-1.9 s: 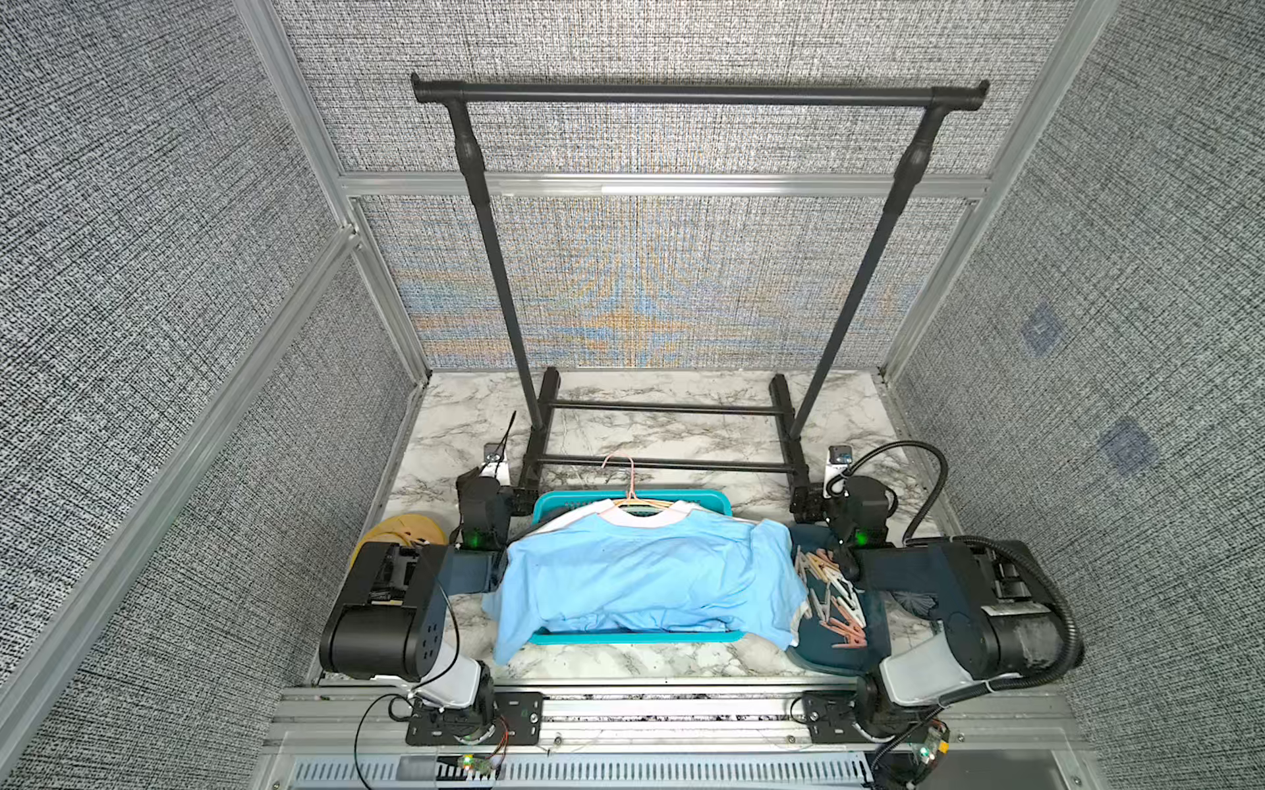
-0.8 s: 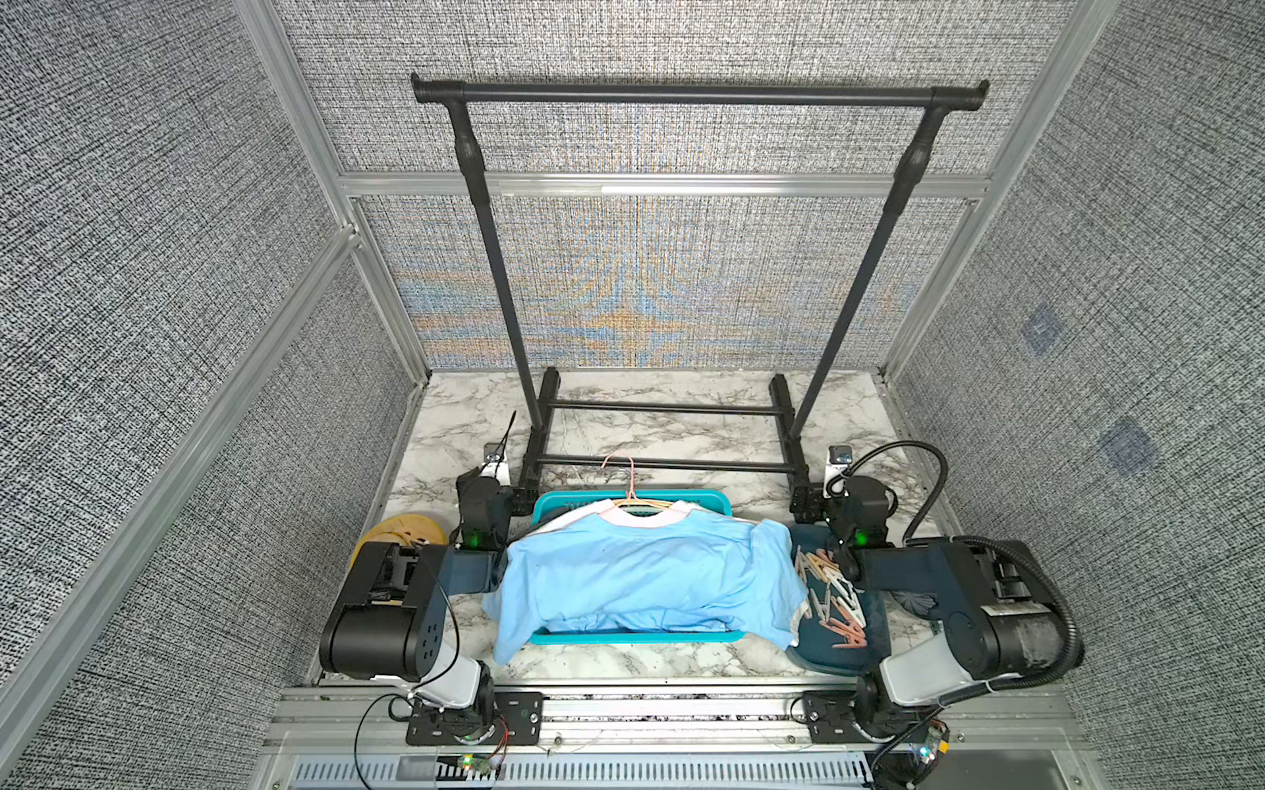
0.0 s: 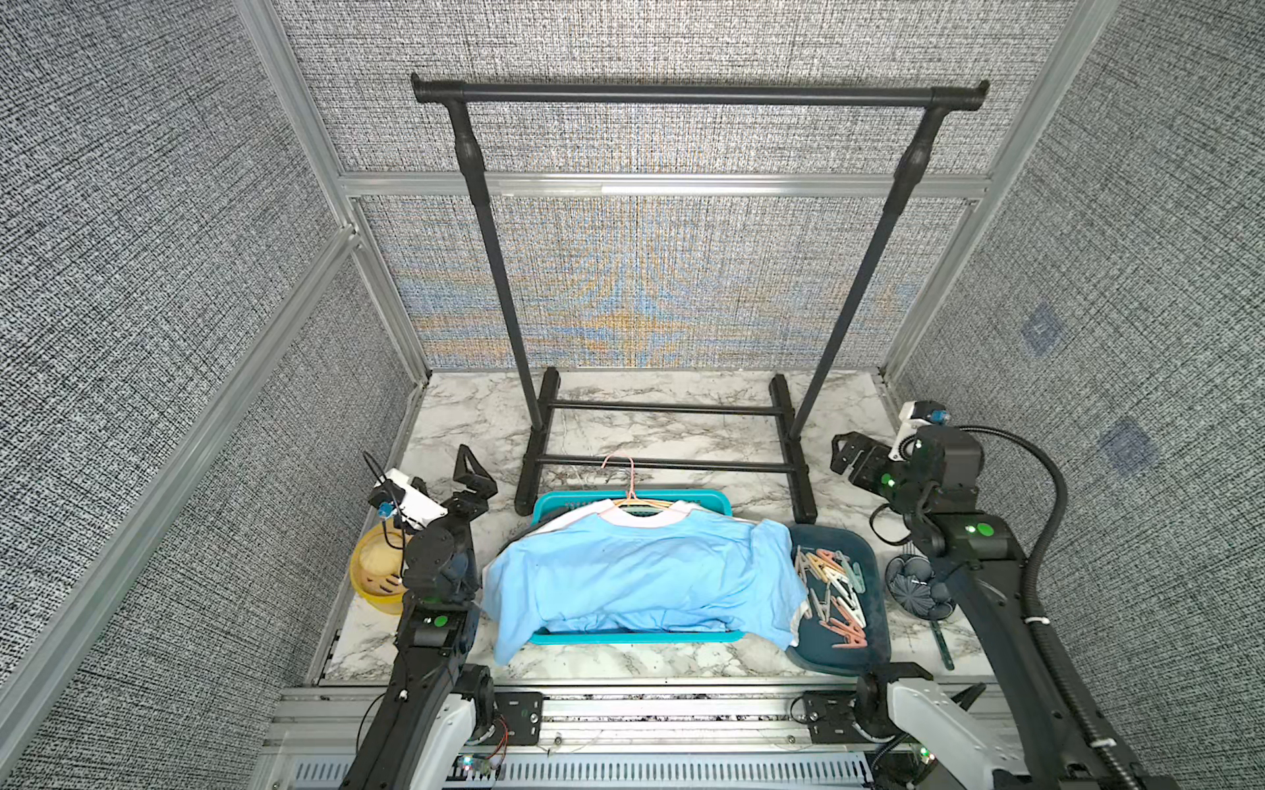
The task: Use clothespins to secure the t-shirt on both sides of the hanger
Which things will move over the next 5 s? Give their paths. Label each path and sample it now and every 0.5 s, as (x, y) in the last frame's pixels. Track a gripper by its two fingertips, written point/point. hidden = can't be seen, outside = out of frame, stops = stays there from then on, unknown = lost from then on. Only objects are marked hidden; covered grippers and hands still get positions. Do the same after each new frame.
white clothespin: (806, 565) (806, 565) (806, 565) (806, 565) (806, 565) hidden hidden hidden hidden (806, 527) (770, 486)
robot's left gripper: (419, 477)/(463, 447) (516, 453)/(551, 441) (528, 489)/(561, 479) (522, 495)/(556, 485) (522, 495)/(555, 484) (522, 495)/(555, 484) (523, 498)/(556, 486) (523, 500)/(556, 488) (520, 499)/(553, 487) (527, 495)/(557, 485) (554, 465)/(579, 467)
robot's right gripper: (835, 441)/(885, 457) (814, 533)/(844, 546) (810, 579)/(824, 587) (803, 571)/(812, 575) (801, 566)/(810, 570) (802, 569)/(810, 573) (802, 569)/(812, 572) (802, 573)/(810, 575) (807, 570)/(808, 570) (804, 549)/(804, 549) (772, 491)/(772, 491)

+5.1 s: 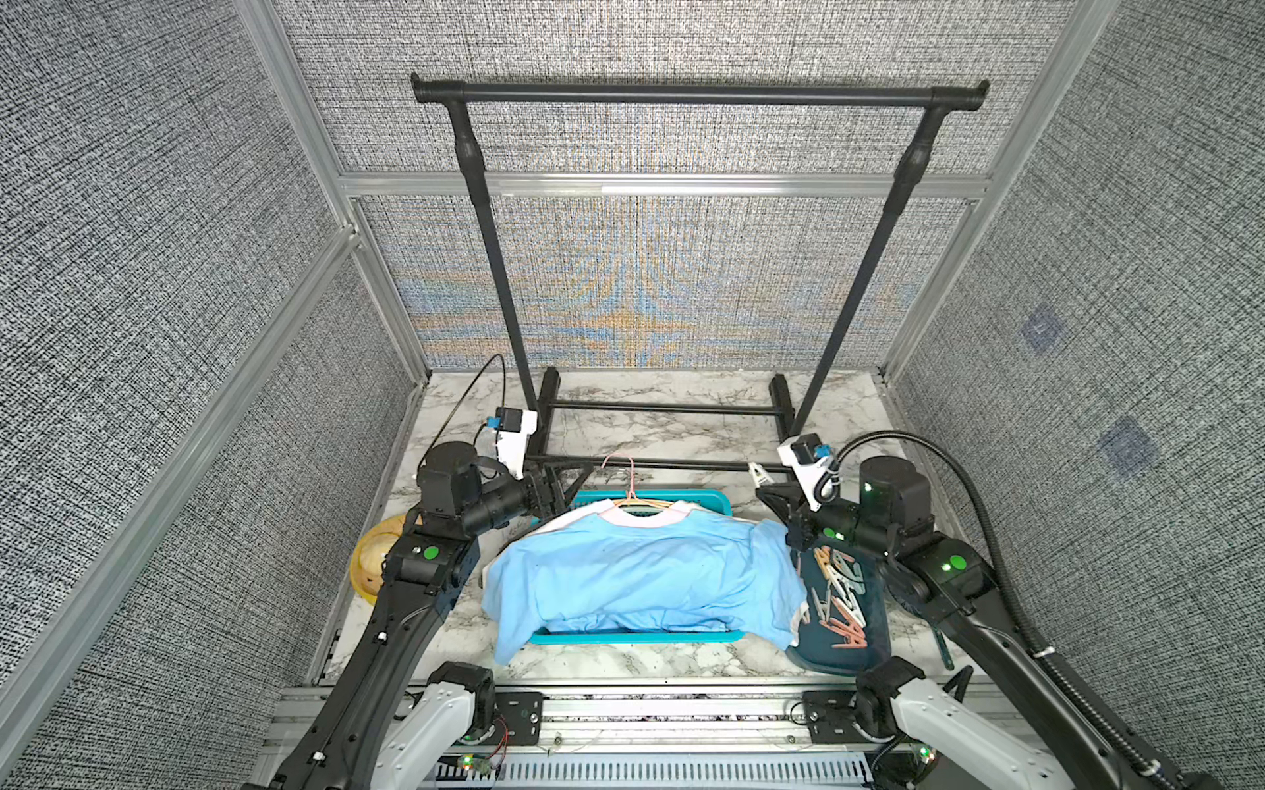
white clothespin: (761, 476) (715, 492) (696, 479) (678, 485) (667, 489) (657, 487) (613, 457) (551, 420) (579, 418) (581, 426) (583, 429)
robot's left gripper: (569, 460)/(592, 466) (657, 481)/(666, 506) (660, 493)/(666, 518) (657, 489)/(663, 512) (655, 490)/(661, 509) (656, 493)/(657, 495) (597, 455)/(601, 460) (535, 424)/(542, 427) (572, 422)/(578, 426) stops
robot's right gripper: (756, 491)/(756, 491) (723, 498)/(723, 498) (700, 486)/(700, 486) (683, 492)/(683, 492) (672, 499)/(672, 499) (667, 500)/(667, 500) (656, 483)/(672, 447) (625, 437)/(651, 416) (605, 418)/(617, 427) (581, 407)/(586, 427) (581, 399)/(583, 414)

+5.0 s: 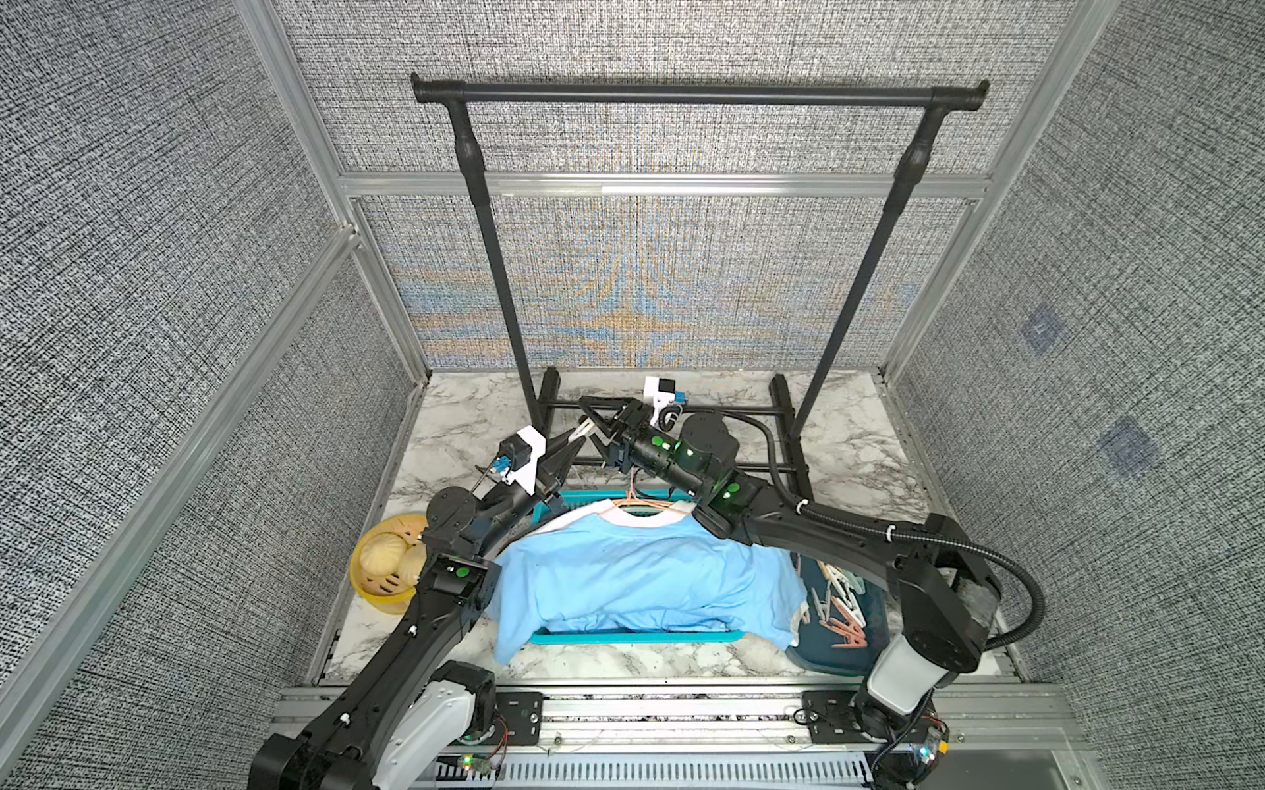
robot's left gripper: (575, 431)/(581, 436) (574, 432)/(579, 436) (556, 421)/(584, 443) (544, 405)/(558, 410) (593, 445)/(605, 447) (616, 489)/(630, 489) (635, 476)/(643, 477) (622, 473)/(635, 475) (633, 479)/(642, 481) (640, 469)/(643, 469) (631, 455)/(634, 455)
robot's right gripper: (581, 399)/(583, 414) (581, 404)/(583, 414) (600, 402)/(602, 407) (688, 401)/(693, 402) (745, 445)/(750, 443) (755, 471)/(760, 469) (769, 462)/(775, 460) (769, 464)/(775, 462) (769, 464)/(774, 462) (771, 458)/(777, 456) (765, 443)/(770, 441)

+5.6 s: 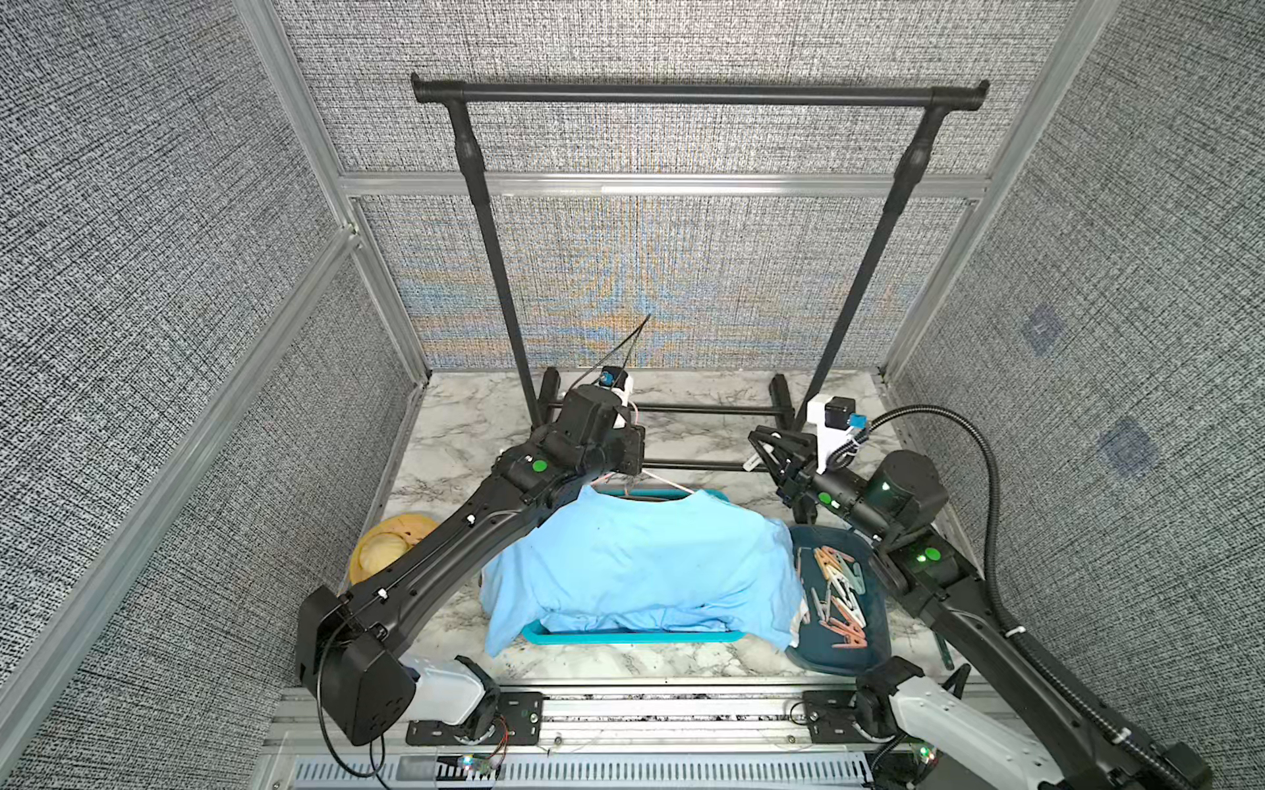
pink wire hanger: (640, 480) (642, 466) (640, 453) (638, 448) (637, 447) (637, 450) (638, 453) (640, 465) (642, 484) (642, 492) (632, 494)
white clothespin: (755, 458) (755, 466) (754, 466) (749, 464) (739, 462) (737, 461) (736, 460) (731, 473) (723, 494) (719, 498) (704, 494)
robot's left gripper: (635, 433)/(638, 434) (641, 418)/(643, 419) (638, 401)/(641, 402) (635, 400)/(638, 401) (634, 400)/(637, 401) (636, 403)/(639, 403) (637, 406)/(640, 407) (640, 420)/(643, 421) (642, 445)/(645, 446) (641, 450)/(643, 451) (611, 442)/(640, 447)
robot's right gripper: (751, 433)/(755, 429) (747, 444)/(751, 440) (746, 442)/(749, 437) (737, 443)/(740, 437) (726, 439)/(728, 433) (712, 455)/(714, 449) (715, 464)/(717, 452) (741, 463)/(755, 422) (807, 497)/(833, 499) (819, 558)/(841, 568) (804, 558)/(822, 567)

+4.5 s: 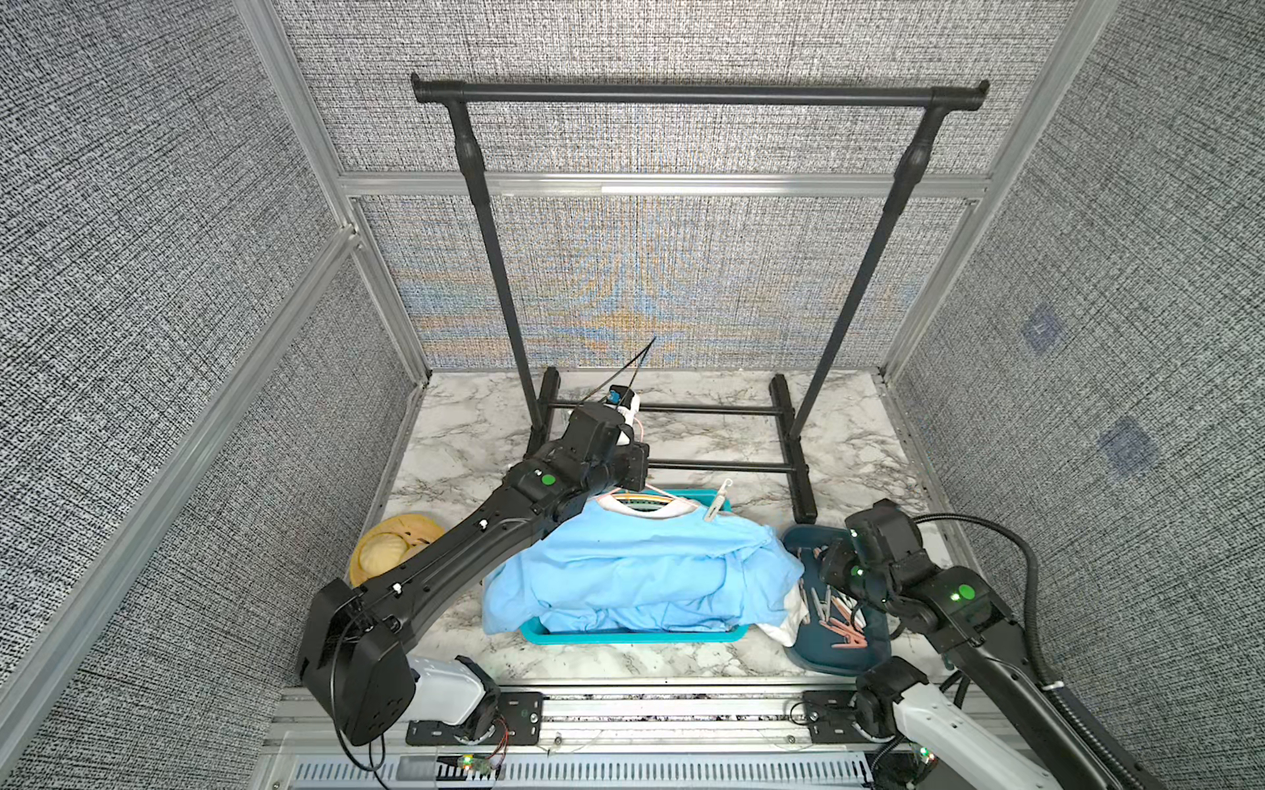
pale pink clothespin: (822, 569) hidden hidden hidden hidden hidden (807, 516) (755, 453) (673, 413) (640, 411) (626, 411)
robot's left gripper: (641, 450)/(643, 451) (611, 442)/(640, 447) (570, 458)/(605, 465) (556, 482)/(587, 484) (555, 485)/(586, 486) (556, 483)/(586, 484) (605, 485)/(632, 494) (623, 483)/(650, 503) (623, 466)/(643, 490) (620, 444)/(636, 462) (605, 433)/(624, 448)
robot's right gripper: (819, 558)/(841, 568) (804, 558)/(822, 567) (803, 555)/(817, 562) (797, 565)/(808, 571) (800, 568)/(806, 572) (810, 558)/(810, 558) (833, 508)/(833, 508) (749, 440)/(749, 440) (675, 409)/(675, 409) (644, 406)/(644, 406) (628, 405)/(629, 405)

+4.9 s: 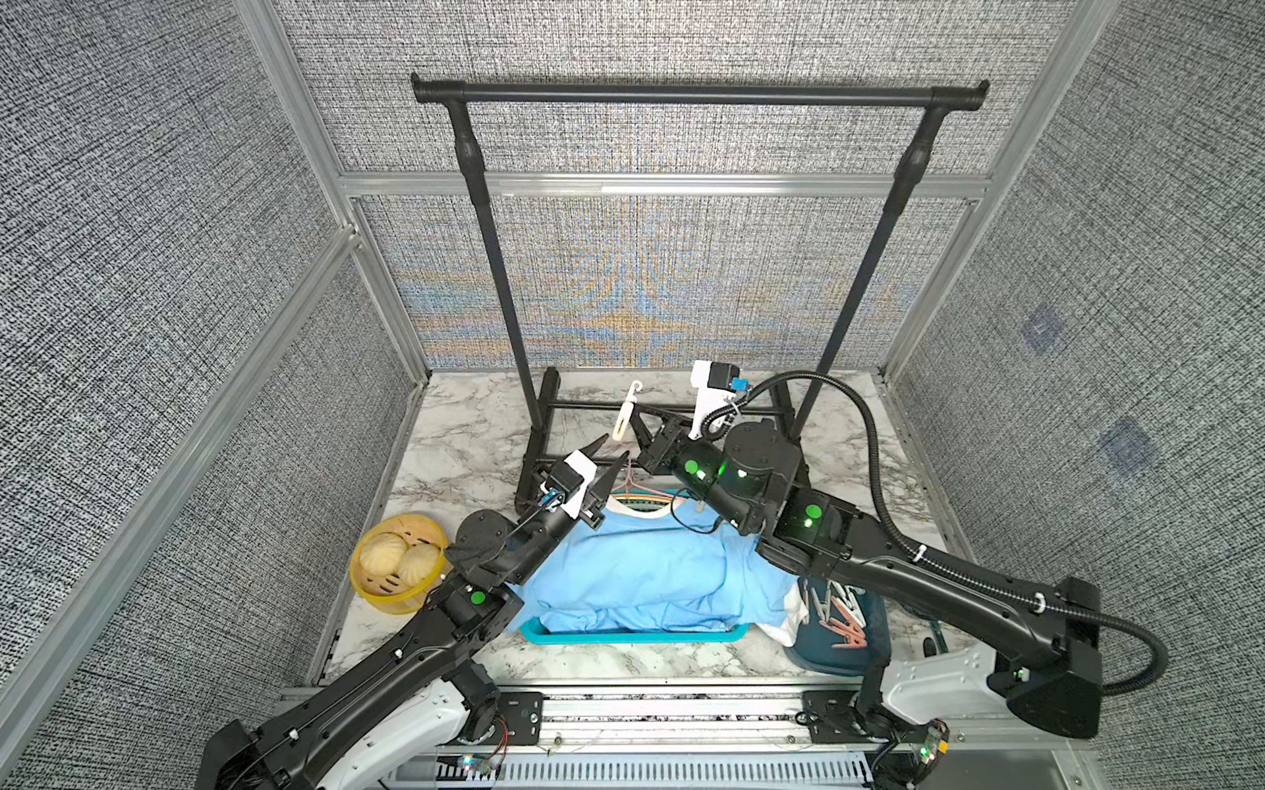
pale pink clothespin: (627, 411) (619, 410) (612, 411) (613, 424) (619, 436) (621, 434) (640, 430) (694, 420) (700, 426) stops
robot's left gripper: (607, 435)/(626, 450) (603, 427)/(621, 440) (601, 426)/(609, 431) (600, 441)/(607, 446) (606, 451)/(613, 457) (608, 450)/(615, 456) (602, 445)/(629, 468) (561, 477)/(580, 501) (536, 501)/(550, 519) (535, 510)/(546, 526) (543, 511)/(548, 518)
robot's right gripper: (629, 405)/(630, 405) (622, 407)/(622, 407) (615, 405)/(615, 405) (658, 419)/(690, 410) (618, 438)/(641, 429) (609, 428)/(622, 426) (626, 417)/(626, 417) (699, 403)/(703, 402) (695, 416)/(698, 415) stops

